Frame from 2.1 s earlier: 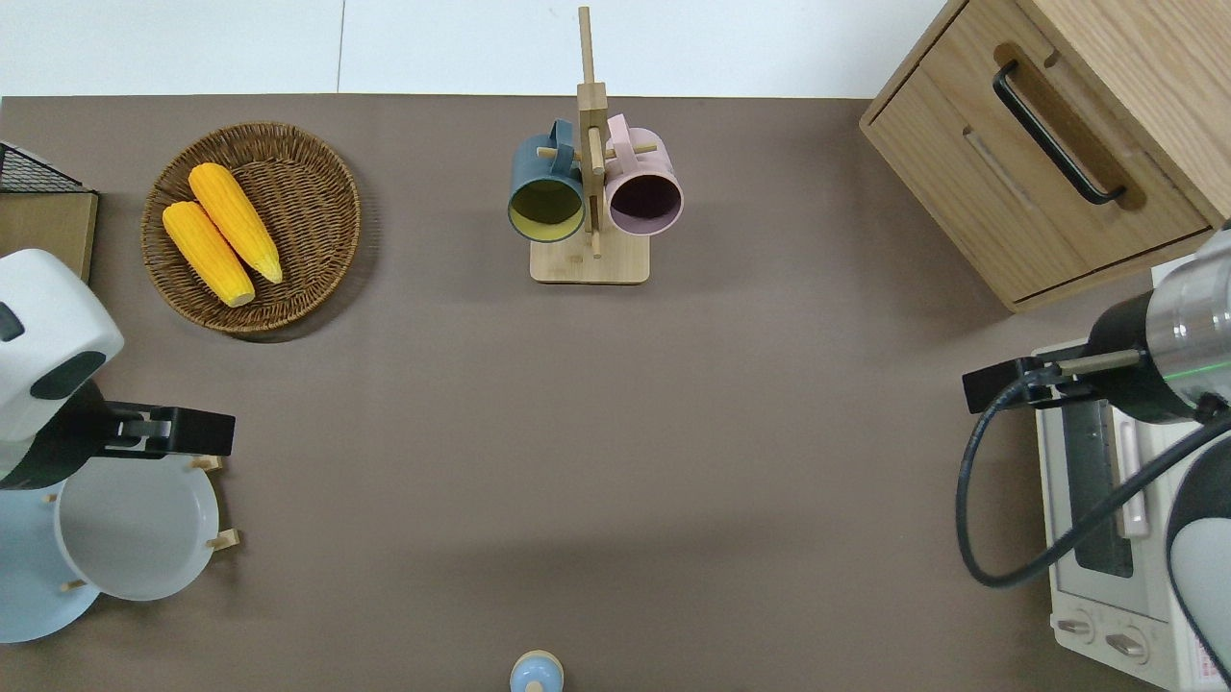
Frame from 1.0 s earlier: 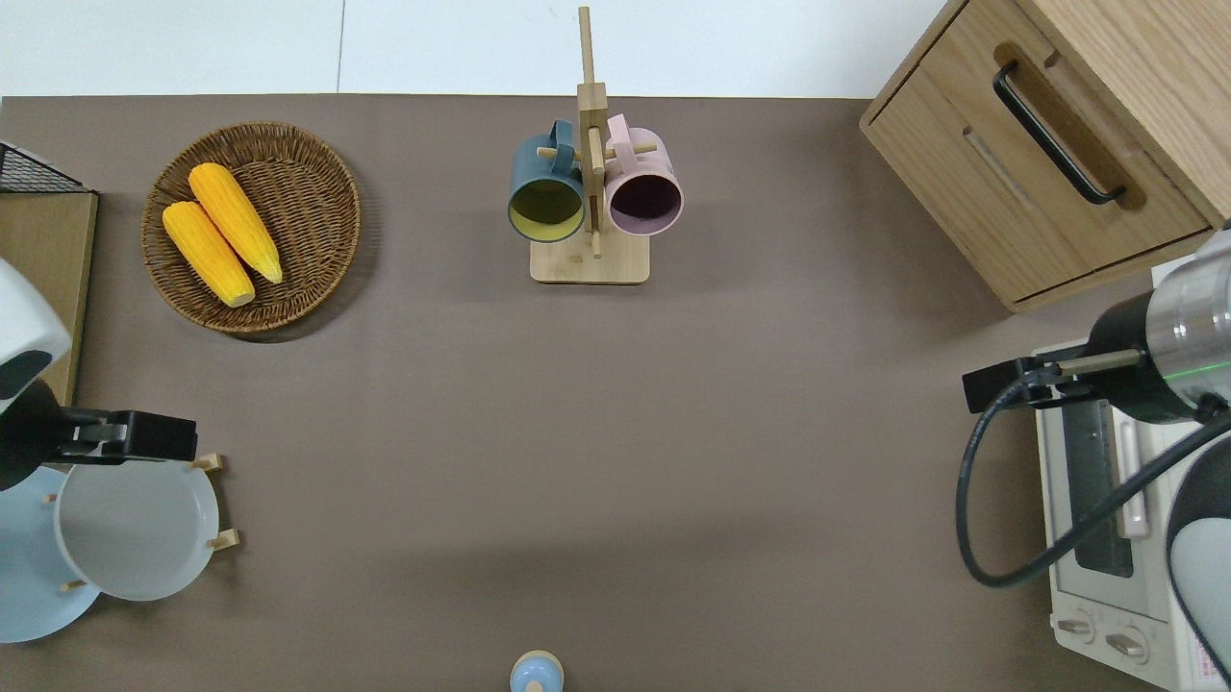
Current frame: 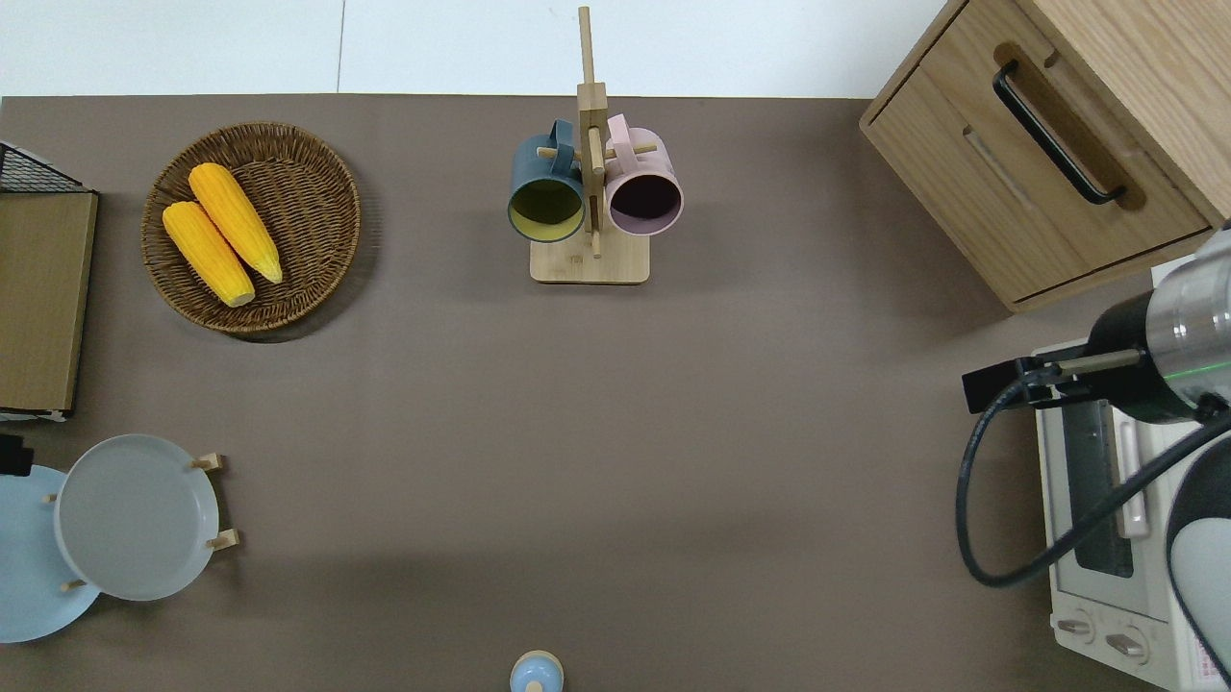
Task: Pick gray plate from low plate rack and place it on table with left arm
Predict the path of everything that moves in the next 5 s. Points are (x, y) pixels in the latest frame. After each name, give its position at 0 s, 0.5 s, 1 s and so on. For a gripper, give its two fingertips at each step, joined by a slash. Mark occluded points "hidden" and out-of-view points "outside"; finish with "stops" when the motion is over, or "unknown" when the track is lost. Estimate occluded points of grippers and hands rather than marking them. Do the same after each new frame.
gray plate: (137, 517) (137, 517) (137, 517) (137, 517) (137, 517) (136, 517) (136, 517) (135, 517) (129, 518) (114, 519) (87, 523)
robot's left gripper: (25, 464)/outside (45, 462)/outside (81, 472)/outside (90, 488)/outside (119, 495)/(30, 498) (129, 501)/(45, 505) (111, 504)/(80, 505) (100, 502)/(87, 503) (96, 503)/(83, 503) (74, 502)/(60, 503) (47, 505)/(33, 505)

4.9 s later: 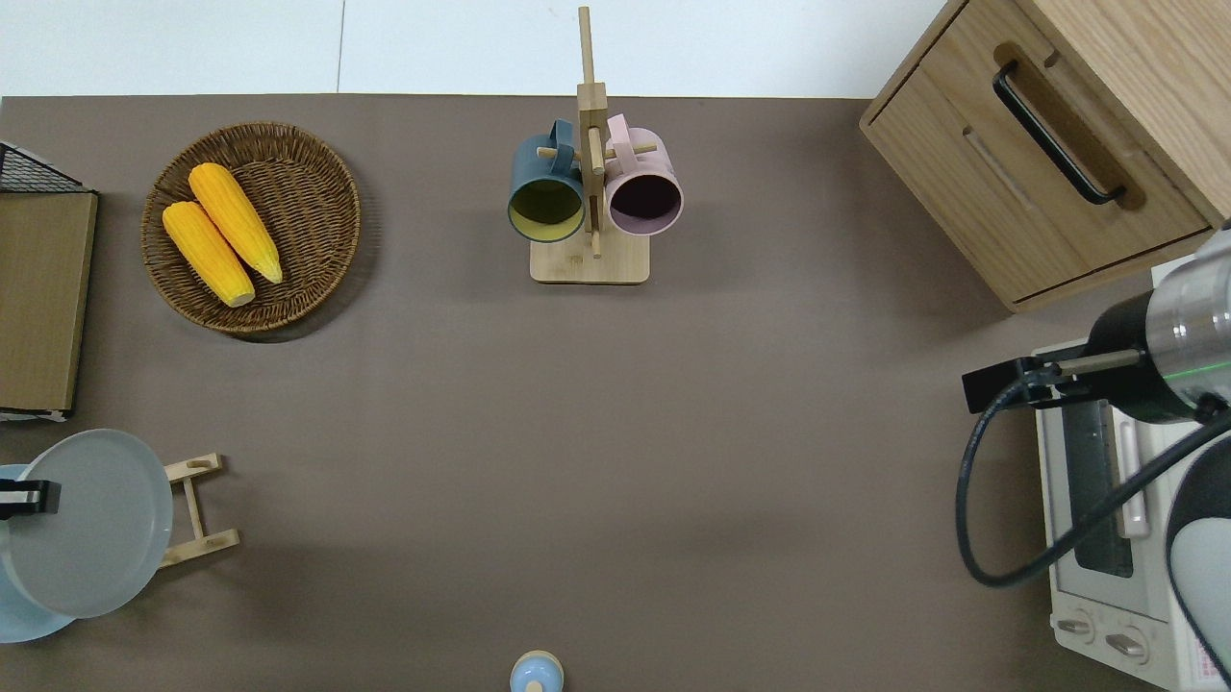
gray plate: (89, 523) (79, 525) (147, 517) (208, 513) (242, 519) (273, 522) (290, 518) (313, 518) (341, 516) (351, 514) (360, 513)
robot's left gripper: (51, 504)/(37, 504) (39, 504)/(26, 505) (99, 498)/(87, 499) (181, 488)/(171, 491) (235, 494)/(227, 496) (234, 500)/(228, 500) (259, 495)/(254, 495) (283, 496)/(277, 495) (312, 494)/(306, 494) (312, 493)/(306, 492) (318, 493)/(286, 486)

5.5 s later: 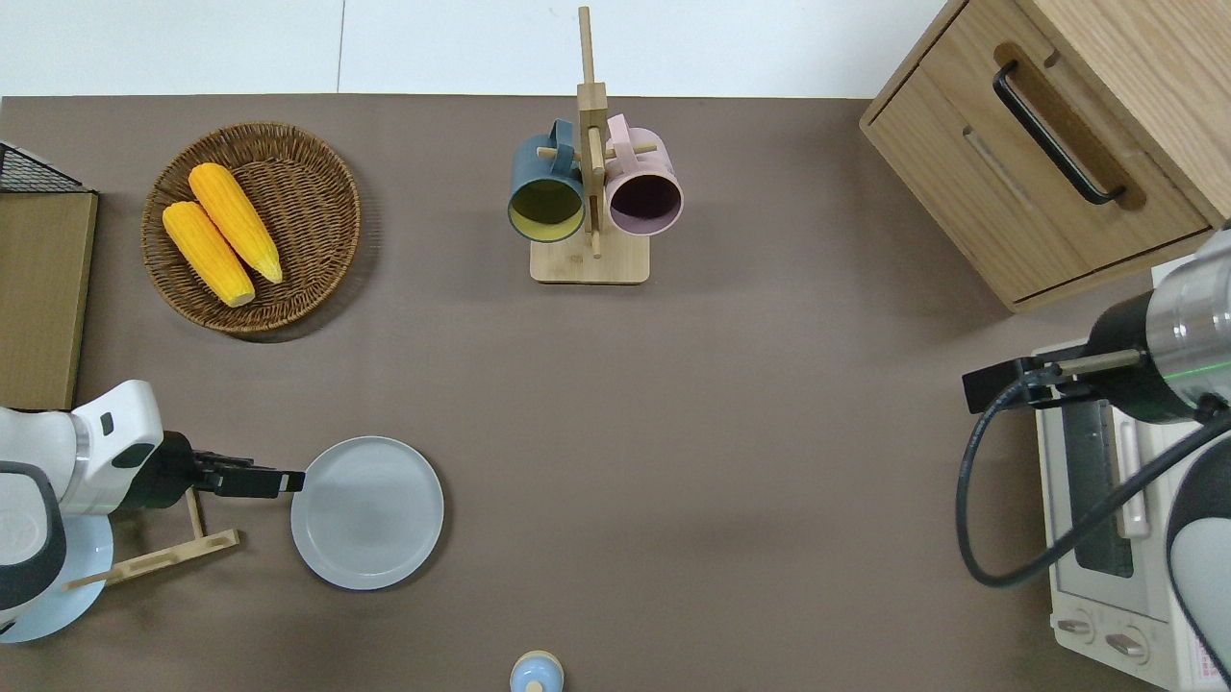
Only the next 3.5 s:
robot's left gripper: (302, 482)/(254, 470) (255, 462)/(200, 452) (176, 437)/(106, 439) (115, 424)/(32, 432) (68, 425)/outside (106, 433)/outside (109, 423)/outside (112, 414)/(0, 396)

